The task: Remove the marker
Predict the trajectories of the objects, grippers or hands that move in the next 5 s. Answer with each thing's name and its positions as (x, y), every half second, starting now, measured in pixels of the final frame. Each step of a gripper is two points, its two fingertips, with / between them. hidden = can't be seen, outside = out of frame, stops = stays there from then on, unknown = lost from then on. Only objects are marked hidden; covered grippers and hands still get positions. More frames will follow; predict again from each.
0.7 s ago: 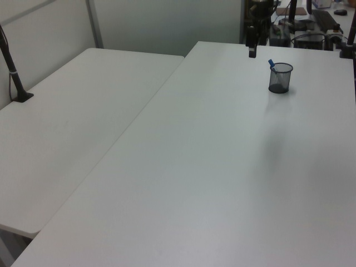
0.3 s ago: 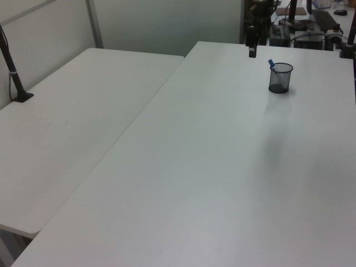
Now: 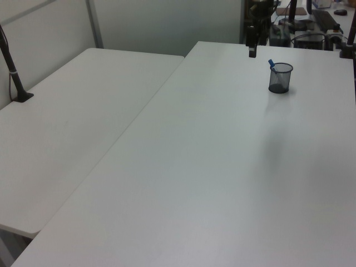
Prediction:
blue and white marker: (278, 74) (278, 74) (278, 74) (278, 74) (278, 74) (278, 73) (277, 60) (278, 56) (278, 68) (275, 94) (272, 107)
gripper: (262, 45)/(253, 57) (265, 39)/(254, 50) (271, 33)/(262, 42) (276, 46)/(271, 55) (272, 61)/(270, 65) (270, 63)/(269, 65) (268, 49)/(267, 51) (274, 37)/(273, 39) (266, 56)/(265, 58) (265, 86)/(264, 88) (256, 91)/(253, 97)

